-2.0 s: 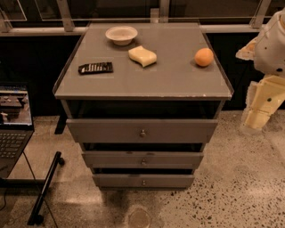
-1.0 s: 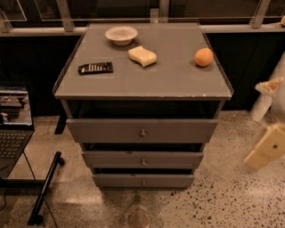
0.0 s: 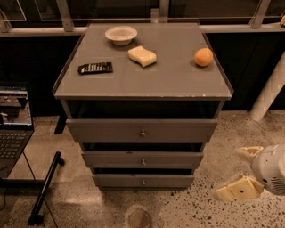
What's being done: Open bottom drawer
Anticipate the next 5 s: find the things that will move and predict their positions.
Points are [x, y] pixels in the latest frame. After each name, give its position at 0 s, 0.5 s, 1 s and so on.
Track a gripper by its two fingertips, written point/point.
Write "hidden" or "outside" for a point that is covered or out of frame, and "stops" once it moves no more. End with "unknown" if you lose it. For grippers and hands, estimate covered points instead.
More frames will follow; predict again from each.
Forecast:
robot gripper with yellow fingers: [215, 195]/[236, 152] [220, 180]/[227, 163] [221, 174]/[222, 169] [216, 175]/[217, 171] [212, 173]/[213, 170] [209, 170]/[210, 167] [206, 172]/[207, 168] [200, 179]/[201, 176] [197, 184]/[199, 181] [196, 187]/[198, 184] [195, 191]/[197, 189]

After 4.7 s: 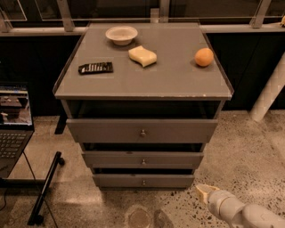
robot gripper with yellow fingers: [196, 187]/[198, 185] [195, 193]/[196, 191] [194, 196]/[196, 194] [193, 196]/[194, 194] [189, 194]/[190, 192] [187, 192]/[188, 190] [185, 190]/[186, 188] [183, 188]/[185, 186] [181, 183]/[183, 181] [180, 179]/[182, 177] [180, 177]/[182, 174]

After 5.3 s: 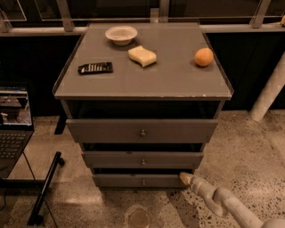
robot gripper with yellow fingers: [179, 175]/[181, 173] [179, 175]/[181, 173] [179, 175]/[181, 172] [179, 174]/[181, 172] [177, 174]/[179, 171] [174, 172]/[176, 170] [173, 173]/[175, 171] [173, 173]/[175, 171] [173, 174]/[175, 172] [172, 176]/[174, 174] [171, 177]/[172, 174]

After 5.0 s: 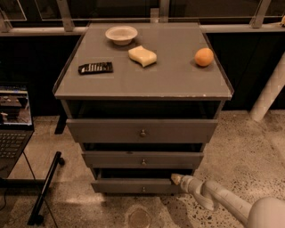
grey wooden drawer with knob: [143, 182] [143, 183] [143, 184] [142, 185] [142, 185] [143, 186] [143, 187] stops
robot gripper with yellow fingers: [171, 177]/[172, 174] [170, 179]/[171, 177] [169, 181]/[170, 179] [169, 183]/[170, 180] [171, 184]/[172, 182] [171, 186]/[172, 183] [173, 188]/[174, 185] [172, 183]/[173, 180] [171, 182]/[172, 179] [172, 185]/[173, 182] [172, 187]/[174, 185]

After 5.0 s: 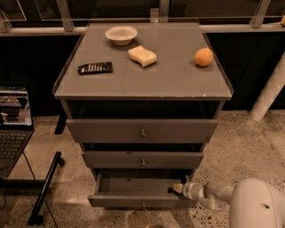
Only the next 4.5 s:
grey wooden drawer with knob: [143, 189] [143, 191] [143, 193] [143, 195] [143, 197] stops
robot gripper with yellow fingers: [172, 187]/[174, 185] [175, 192]/[176, 189] [177, 196]/[178, 194] [178, 201]/[180, 198] [180, 205]/[181, 203] [181, 206]/[182, 204] [181, 207]/[183, 204] [182, 196]/[183, 194] stops

